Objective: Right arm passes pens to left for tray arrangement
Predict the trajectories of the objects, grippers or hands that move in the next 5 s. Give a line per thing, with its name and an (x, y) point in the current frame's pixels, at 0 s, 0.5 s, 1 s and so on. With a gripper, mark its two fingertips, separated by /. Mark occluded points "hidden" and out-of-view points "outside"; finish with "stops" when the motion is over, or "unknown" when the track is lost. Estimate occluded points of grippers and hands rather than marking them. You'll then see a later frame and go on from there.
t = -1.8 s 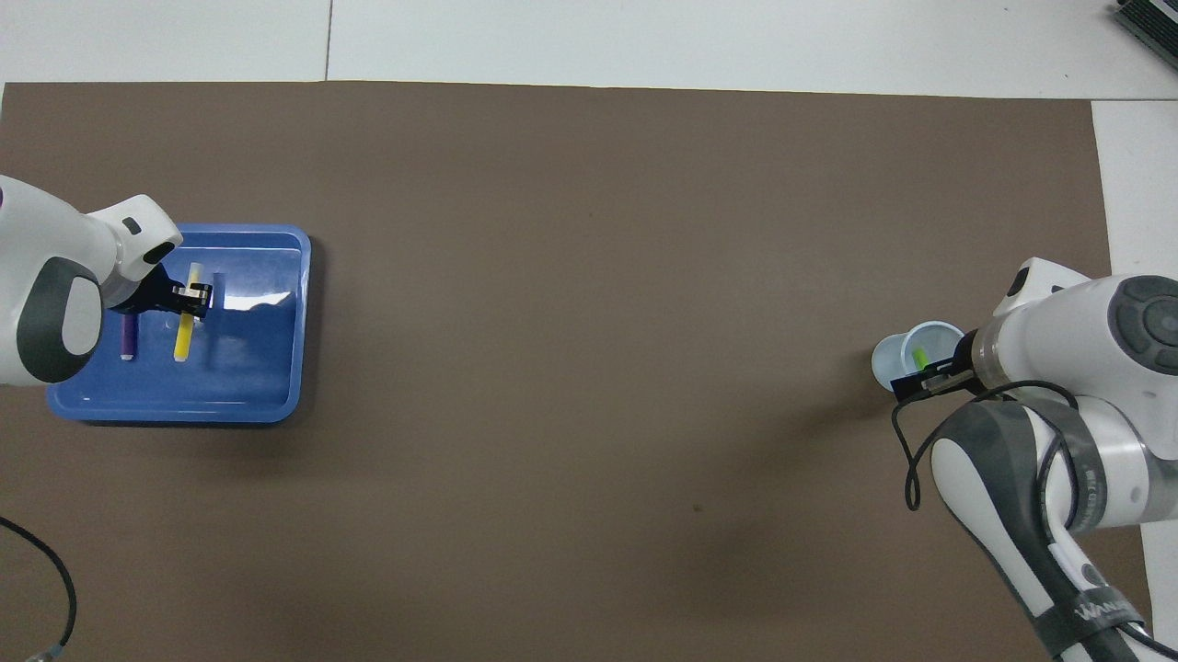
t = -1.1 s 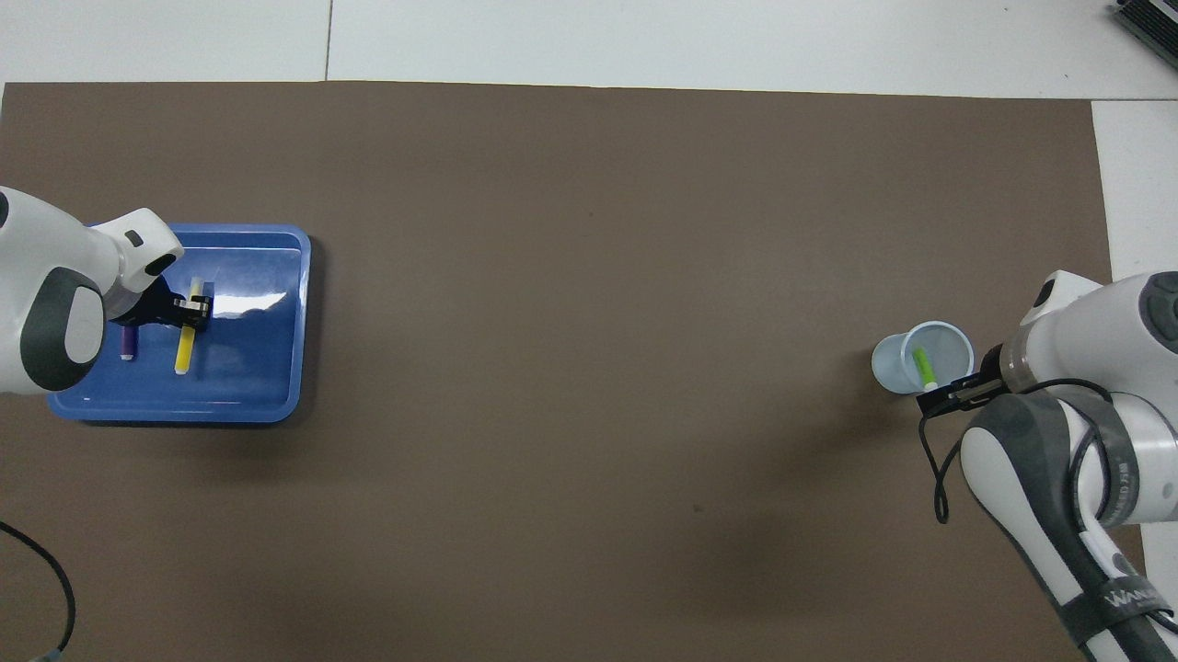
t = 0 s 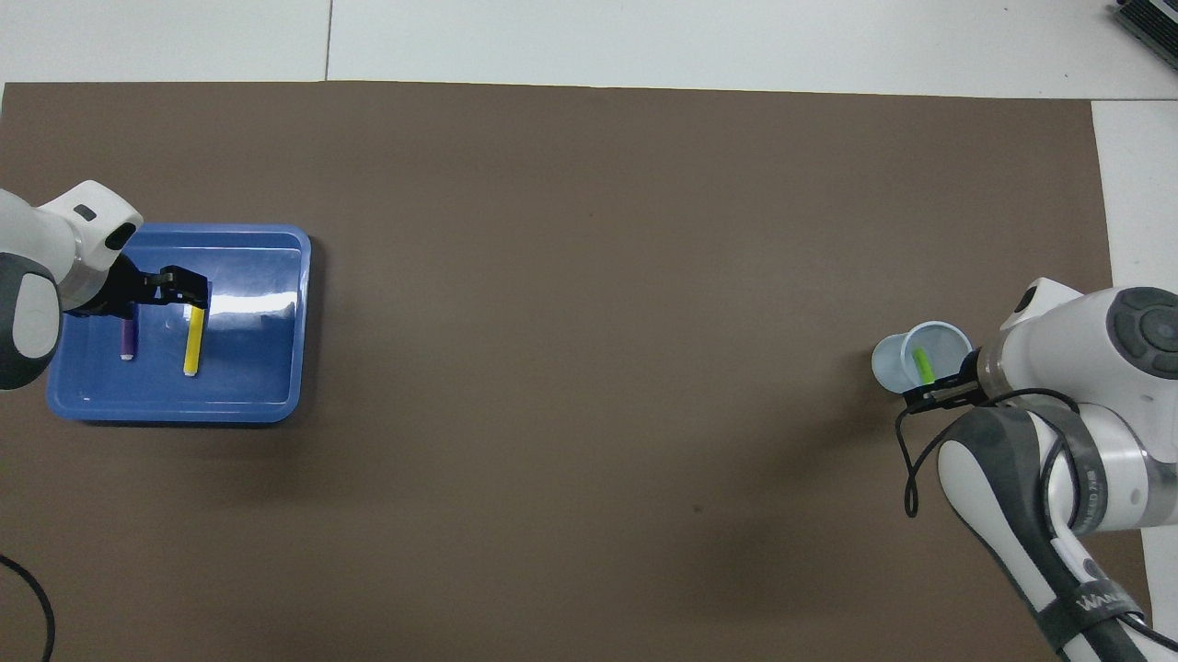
green pen: (922, 368) (924, 368) (929, 368) (926, 366) (926, 366) (944, 356) (961, 357) (886, 378) (815, 386) (699, 410) (656, 418)
robot's left gripper: (199, 299)/(128, 309) (179, 303)/(105, 316) (162, 313)/(83, 326) (163, 313)/(85, 329) (164, 313)/(86, 329) (185, 313)/(108, 339) (296, 318)/(221, 354) (384, 320)/(326, 381) (425, 317)/(381, 398) (481, 305)/(453, 396) (498, 282)/(488, 381)
robot's right gripper: (976, 386)/(919, 400) (965, 389)/(927, 398) (955, 391)/(938, 395) (956, 387)/(940, 391) (955, 386)/(942, 389) (986, 376)/(972, 379) (1007, 381)/(993, 385) (946, 408)/(933, 412) (825, 422)/(815, 426) (758, 440)/(750, 446) (720, 450)/(714, 457)

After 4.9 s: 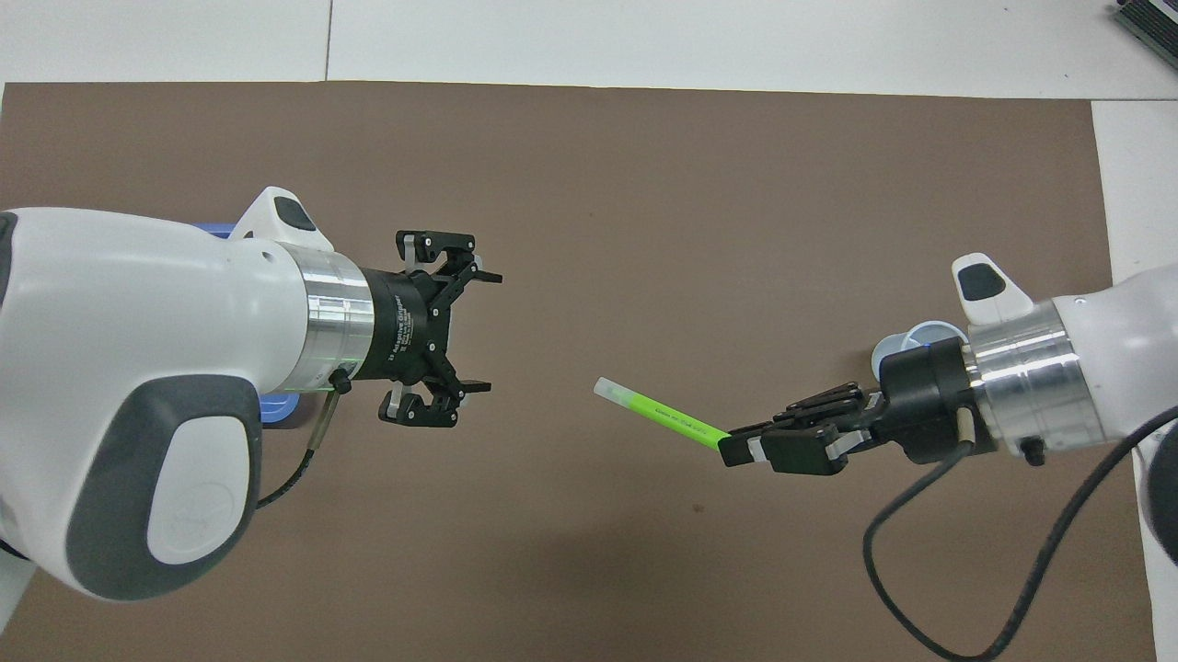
green pen: (666, 416) (606, 428) (606, 428) (606, 428) (606, 428) (606, 431) (604, 438) (604, 437) (473, 378) (340, 360) (232, 361)
robot's left gripper: (493, 280)/(483, 378) (516, 292)/(504, 391) (599, 387)/(571, 487) (608, 409)/(590, 495) (603, 406)/(593, 474) (608, 408)/(602, 467) (608, 424)/(607, 446) (607, 424)/(606, 444) (484, 361)/(481, 380) (324, 346)/(317, 362) (214, 342)/(205, 355)
robot's right gripper: (730, 447)/(724, 454) (673, 459)/(666, 467) (674, 459)/(667, 467) (672, 459)/(665, 467) (672, 459)/(665, 467) (672, 459)/(665, 467) (674, 452)/(667, 459) (671, 451)/(654, 465) (717, 430)/(666, 468) (818, 386)/(759, 421) (915, 353)/(844, 388)

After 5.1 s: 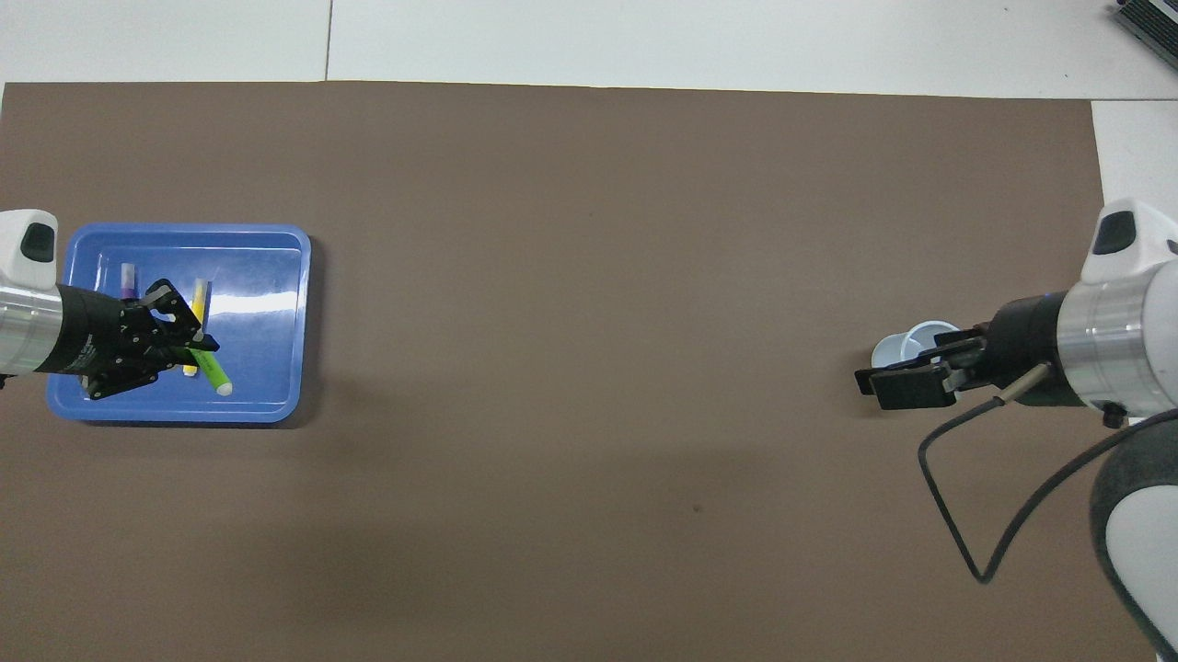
green pen: (206, 362) (222, 336) (240, 315) (248, 309) (259, 312) (263, 314) (246, 314) (226, 314) (209, 314) stops
robot's left gripper: (209, 340)/(198, 352) (228, 323)/(216, 329) (255, 309)/(243, 311) (258, 308)/(246, 309) (270, 310)/(255, 311) (280, 300)/(218, 303) (208, 325)/(131, 329) (137, 349)/(44, 359) (61, 319)/outside (69, 299)/outside (70, 314)/outside
robot's right gripper: (944, 346)/(870, 379) (1027, 324)/(946, 352) (1115, 305)/(1026, 329) (1117, 310)/(1029, 334) (1112, 280)/(1023, 305) (1129, 277)/(1038, 303) (1136, 289)/(1045, 311) (1124, 290)/(1032, 310) (1125, 293)/(1030, 308) stops

